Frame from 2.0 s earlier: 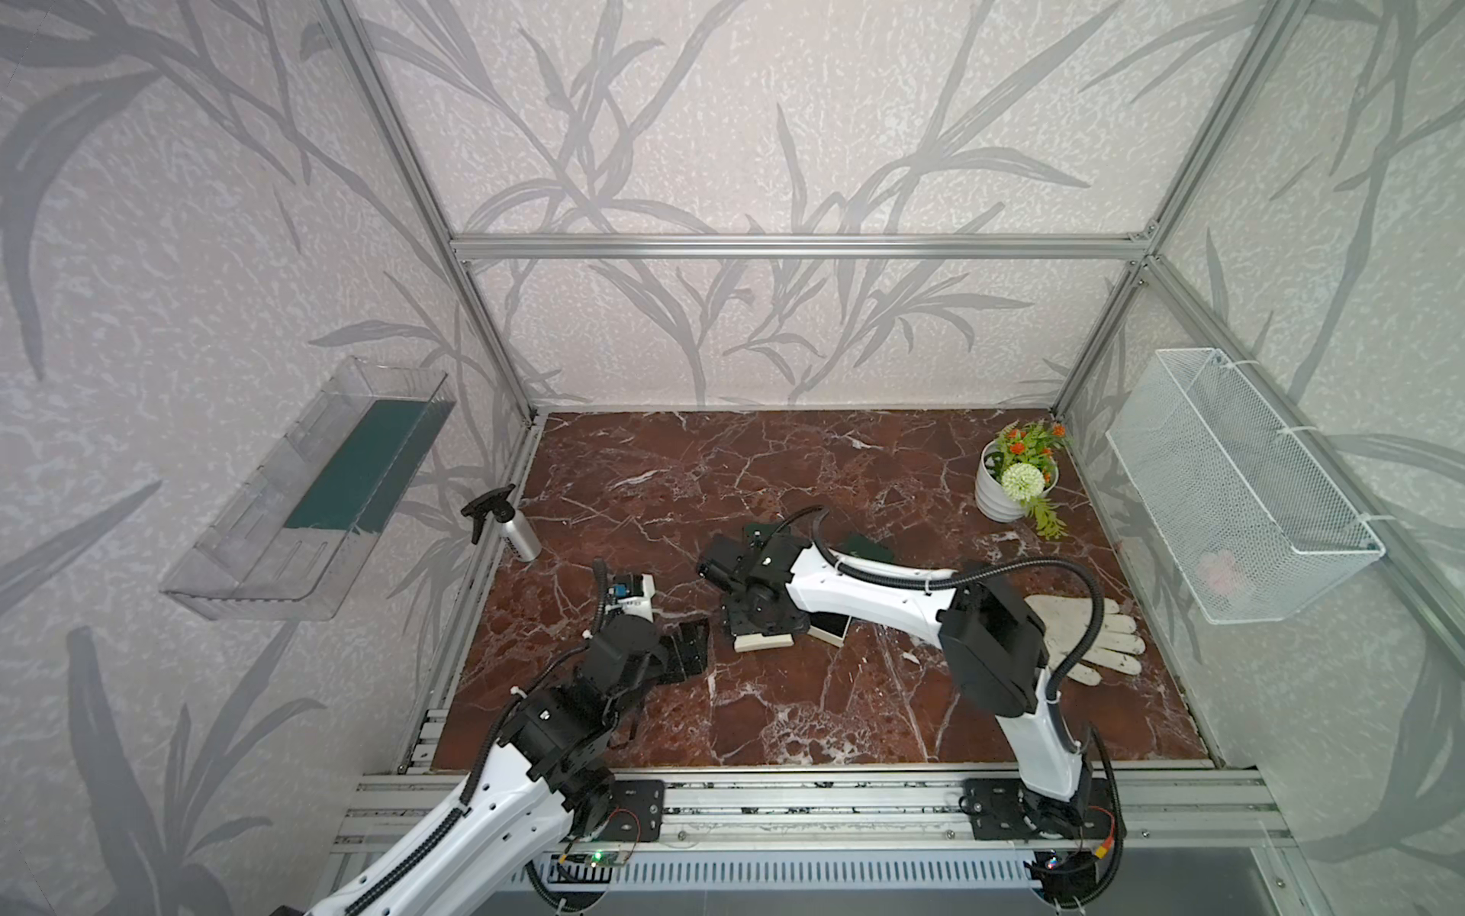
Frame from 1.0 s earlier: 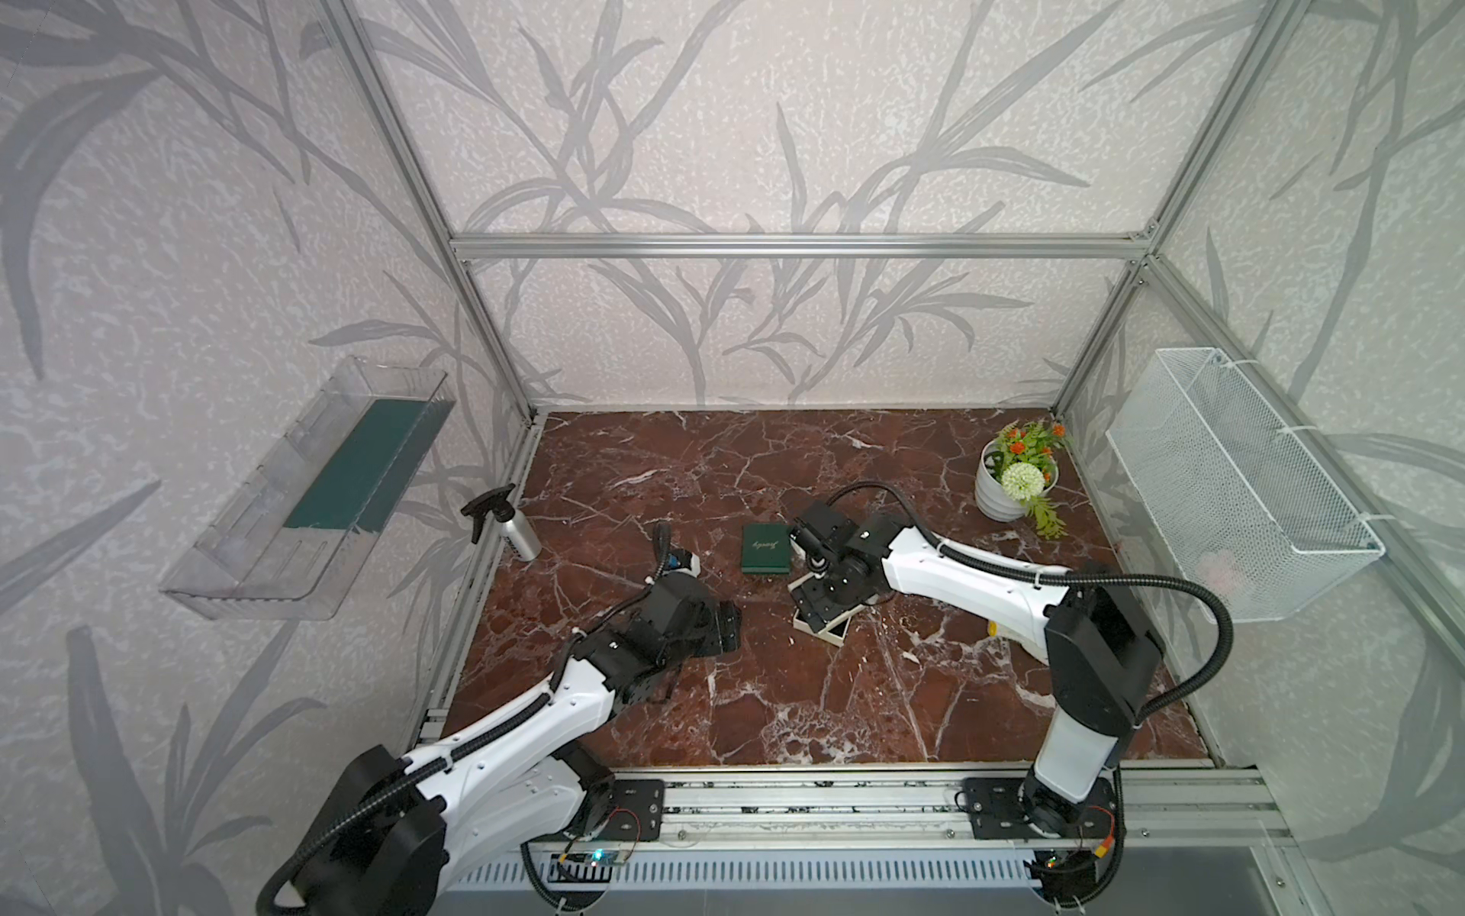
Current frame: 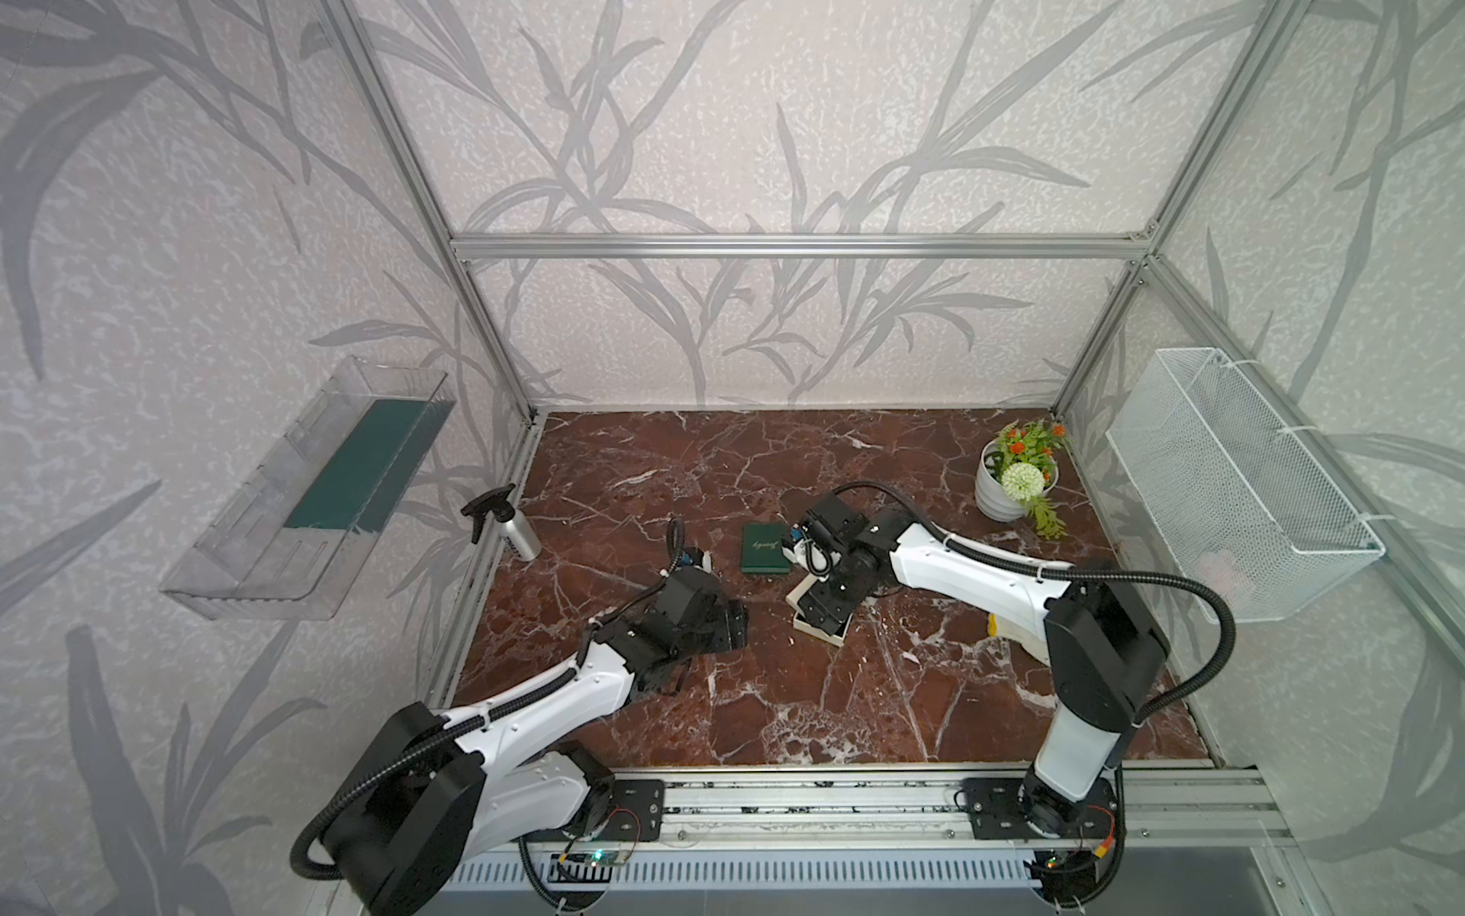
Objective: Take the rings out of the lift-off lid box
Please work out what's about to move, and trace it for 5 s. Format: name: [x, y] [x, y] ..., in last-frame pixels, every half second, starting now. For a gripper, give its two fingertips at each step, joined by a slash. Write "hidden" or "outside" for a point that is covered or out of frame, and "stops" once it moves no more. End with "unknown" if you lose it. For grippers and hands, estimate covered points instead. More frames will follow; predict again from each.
robot's left gripper: [705, 619]/[748, 615] [707, 617]/[750, 613] [711, 614]/[753, 610] [715, 612]/[757, 607] [721, 608]/[762, 604] [740, 594]/[779, 591] [765, 581]/[802, 577] [783, 581]/[819, 578] stops
robot's right gripper: [811, 620]/[840, 587] [817, 623]/[843, 587] [816, 624]/[840, 588] [816, 625]/[842, 584] [821, 613]/[855, 578] [838, 622]/[882, 613] [835, 608]/[868, 616] [834, 605]/[871, 615] [830, 606]/[866, 614] stops

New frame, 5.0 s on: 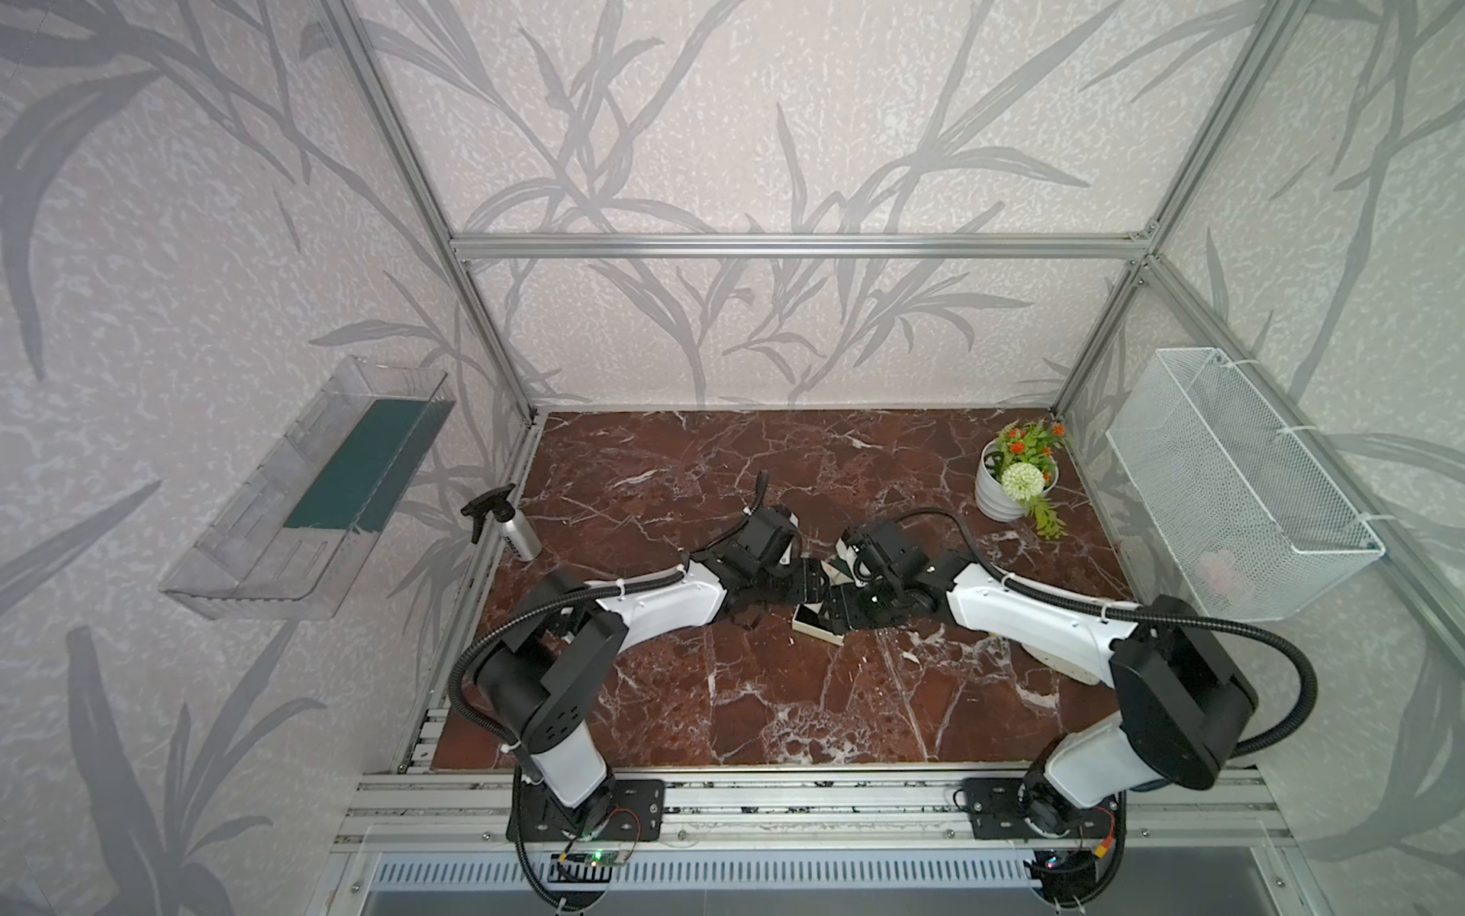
cream box lid: [840, 591] [838, 595] [832, 595] [827, 594] [822, 598] stops
robot's left gripper: [794, 585]/[830, 583] [799, 587]/[830, 586] [797, 592]/[825, 591] [793, 596]/[820, 595] [792, 597]/[819, 596] [791, 600]/[818, 599] [796, 607]/[823, 607] [795, 611]/[823, 611] [794, 612]/[821, 612] [784, 613]/[813, 614] [762, 618]/[786, 618]
robot's right gripper: [819, 618]/[856, 613] [837, 604]/[867, 612] [833, 597]/[858, 608] [827, 603]/[853, 612] [823, 604]/[842, 609] [827, 607]/[846, 612] [827, 608]/[847, 613] [828, 609]/[847, 613] [826, 613]/[843, 617] [821, 627]/[840, 629] [843, 600]/[866, 603]

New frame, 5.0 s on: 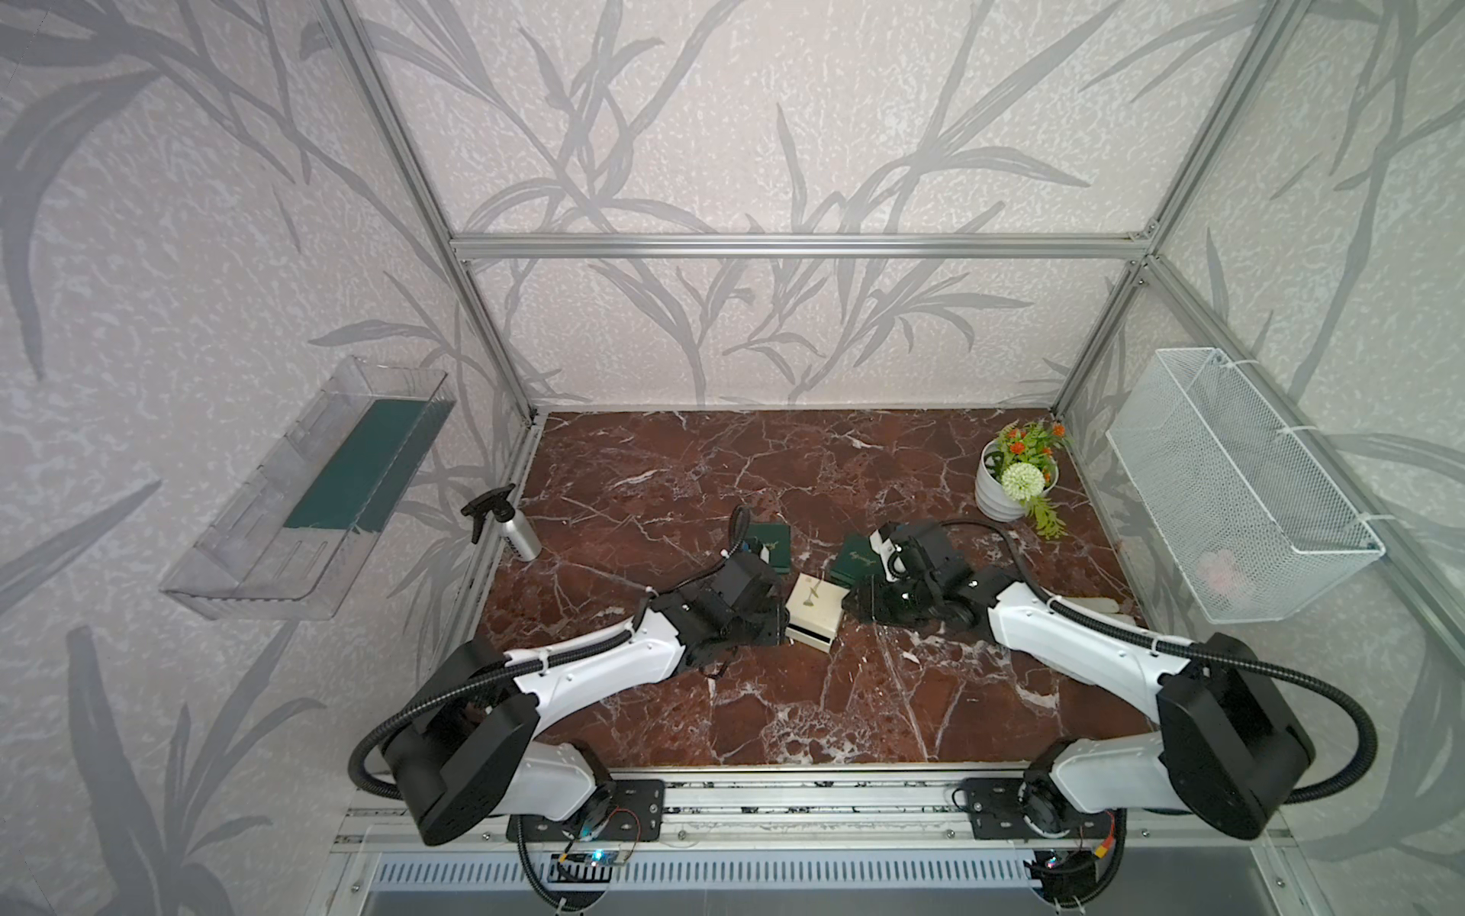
robot's left gripper: [764, 617]/[789, 617] [745, 639]/[768, 640] [756, 642]/[778, 646] [763, 637]/[787, 640] [758, 631]/[783, 635] [755, 614]/[780, 616] [757, 604]/[782, 606] [778, 613]/[806, 611] [780, 621]/[808, 618] stops
robot's right gripper: [842, 603]/[866, 607] [822, 583]/[846, 583] [811, 580]/[842, 578] [810, 588]/[843, 585] [811, 594]/[841, 592] [820, 606]/[849, 606] stops

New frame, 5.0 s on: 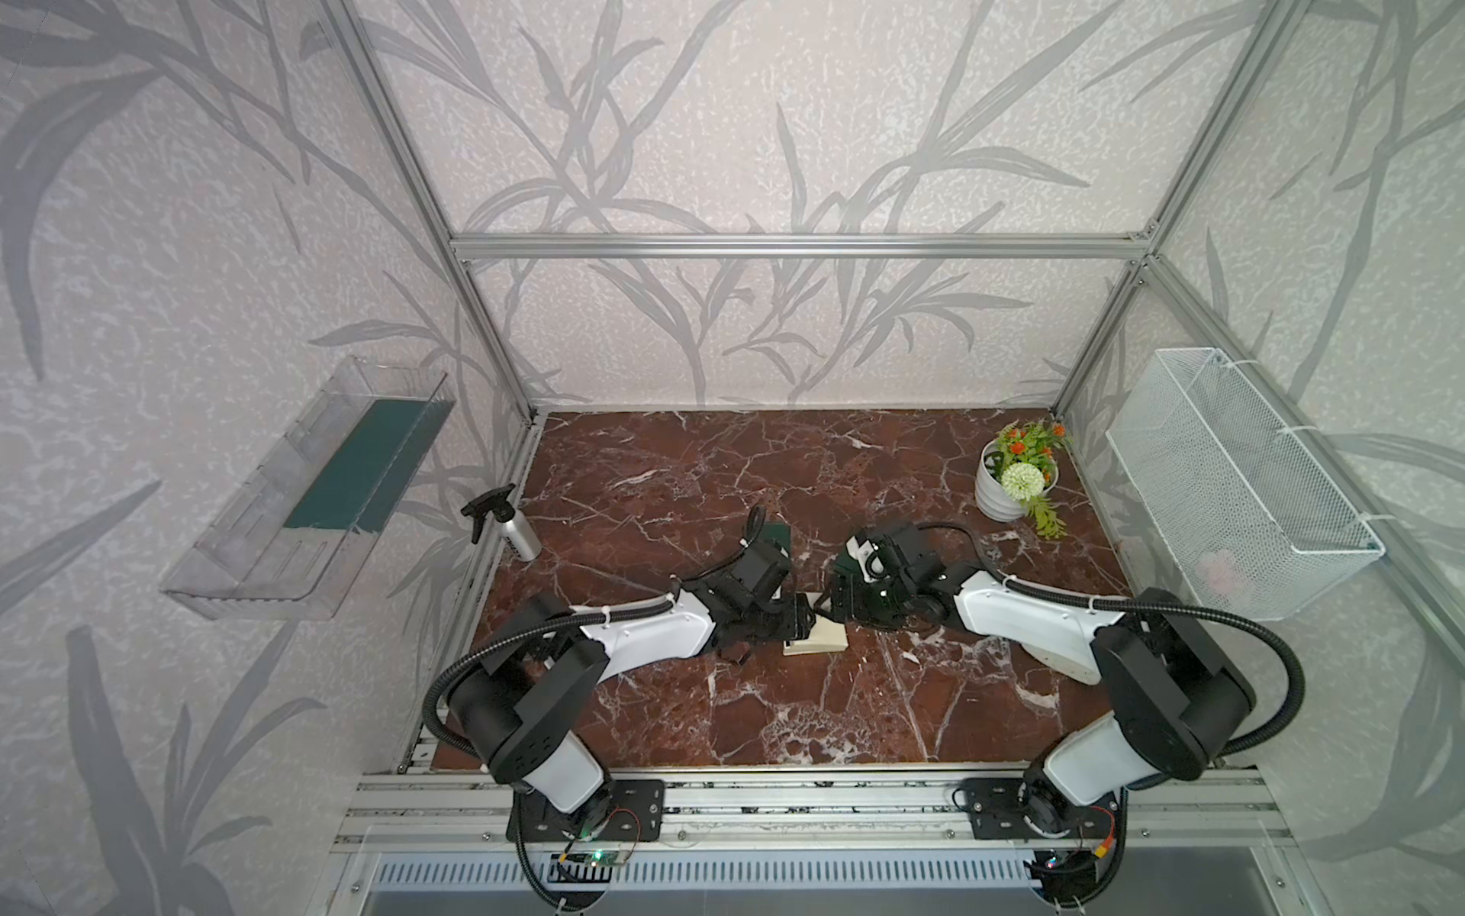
robot's left gripper: [785, 623]/[815, 620] [785, 622]/[818, 619] [779, 621]/[819, 618] [775, 625]/[815, 623] [776, 618]/[812, 619] [774, 605]/[800, 603] [766, 610]/[790, 603] [763, 617]/[789, 605] [764, 611]/[796, 594] stops
robot's right gripper: [814, 609]/[845, 616] [816, 611]/[843, 618] [815, 611]/[841, 619] [810, 611]/[836, 619] [806, 607]/[835, 615] [806, 615]/[838, 622] [806, 616]/[837, 623] [804, 618]/[829, 624] [802, 622]/[826, 627] stops

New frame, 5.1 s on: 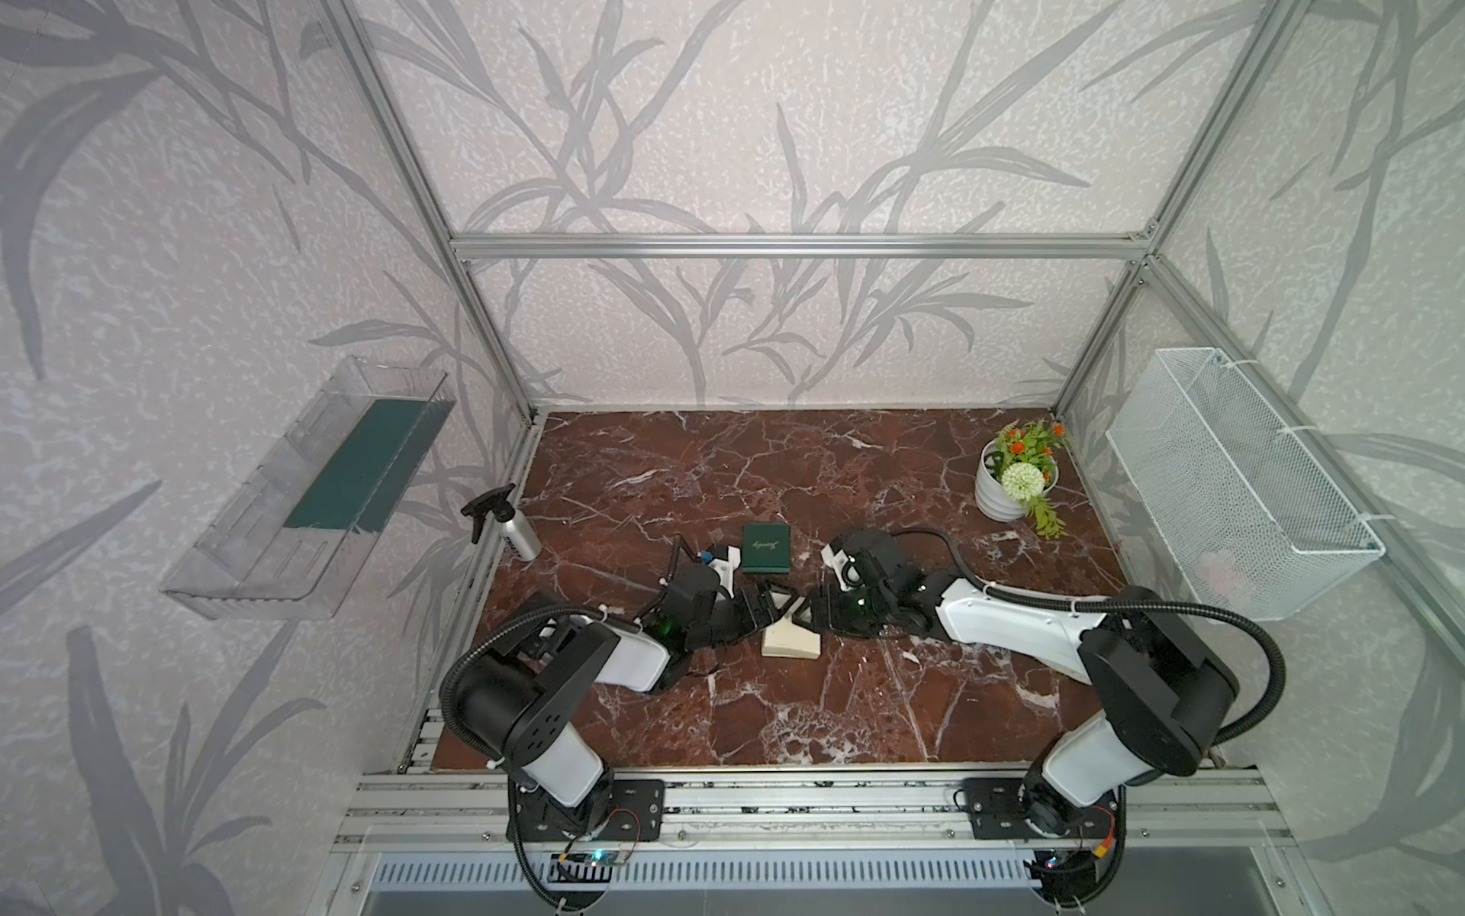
robot's left gripper: [769, 613]/[798, 596] [762, 617]/[791, 602] [763, 619]/[788, 605] [763, 618]/[789, 604] [764, 616]/[790, 602] [763, 615]/[789, 600] [761, 613]/[787, 598] [758, 612]/[784, 596] [747, 615]/[779, 603] [745, 621]/[776, 611] [746, 623]/[774, 615]

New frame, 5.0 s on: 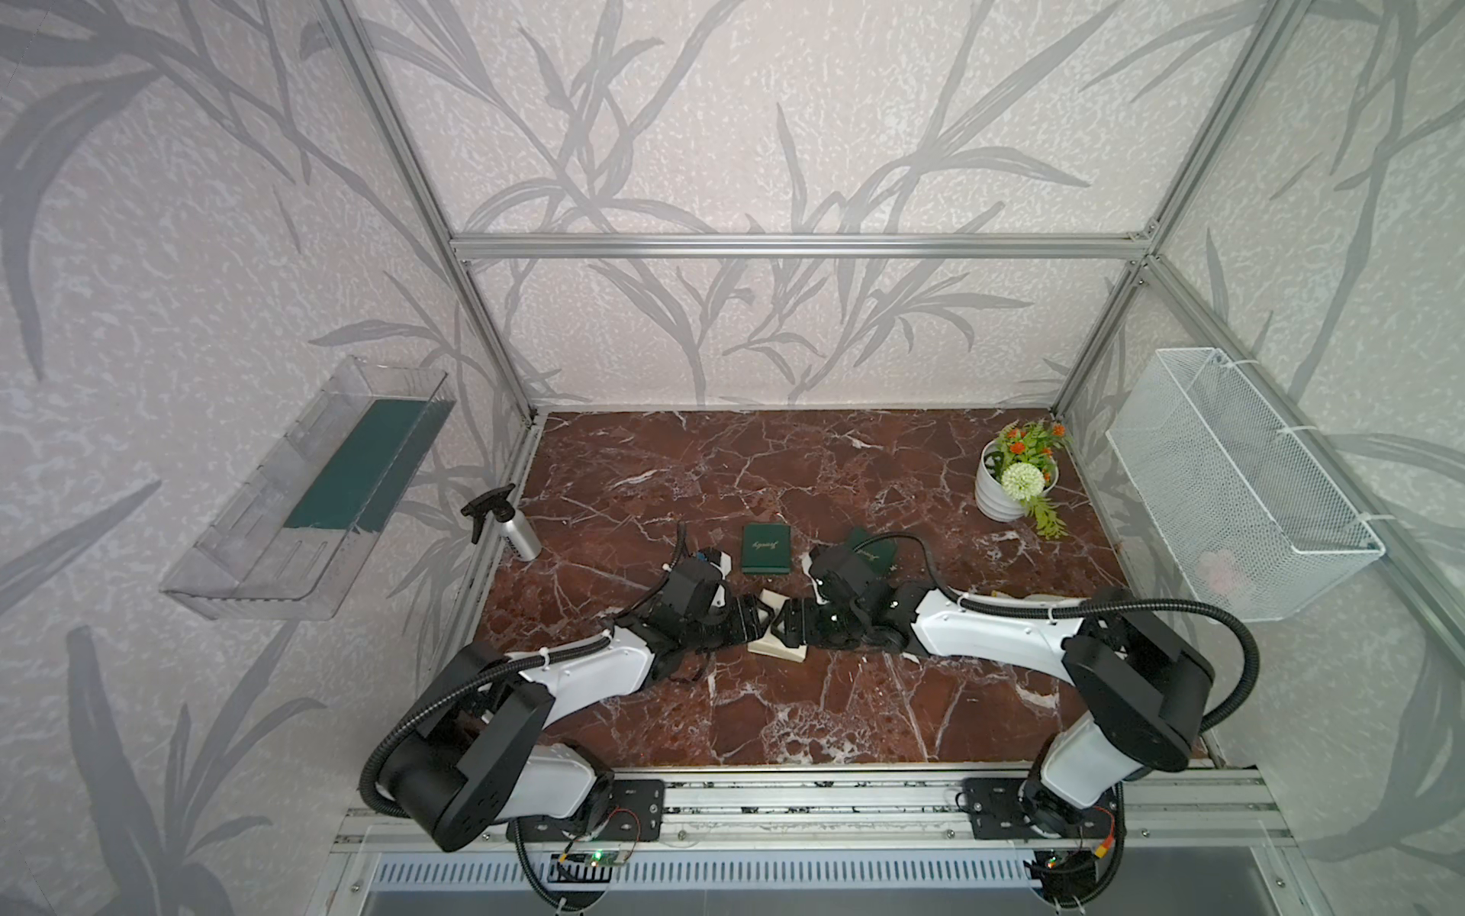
robot's left gripper: [746, 623]/[774, 615] [760, 622]/[781, 616] [763, 621]/[780, 616] [766, 624]/[784, 619] [768, 624]/[782, 620] [762, 630]/[781, 625] [731, 607]/[759, 601] [686, 603]/[721, 591] [686, 561]/[736, 548] [739, 539]/[790, 536] [747, 540]/[791, 542]
robot's right gripper: [773, 629]/[806, 632] [777, 630]/[805, 632] [781, 630]/[807, 632] [783, 628]/[809, 627] [783, 626]/[809, 623] [777, 624]/[807, 622] [766, 622]/[797, 621] [729, 622]/[759, 622] [794, 587]/[837, 593] [832, 607]/[875, 612] [839, 615]/[881, 621]

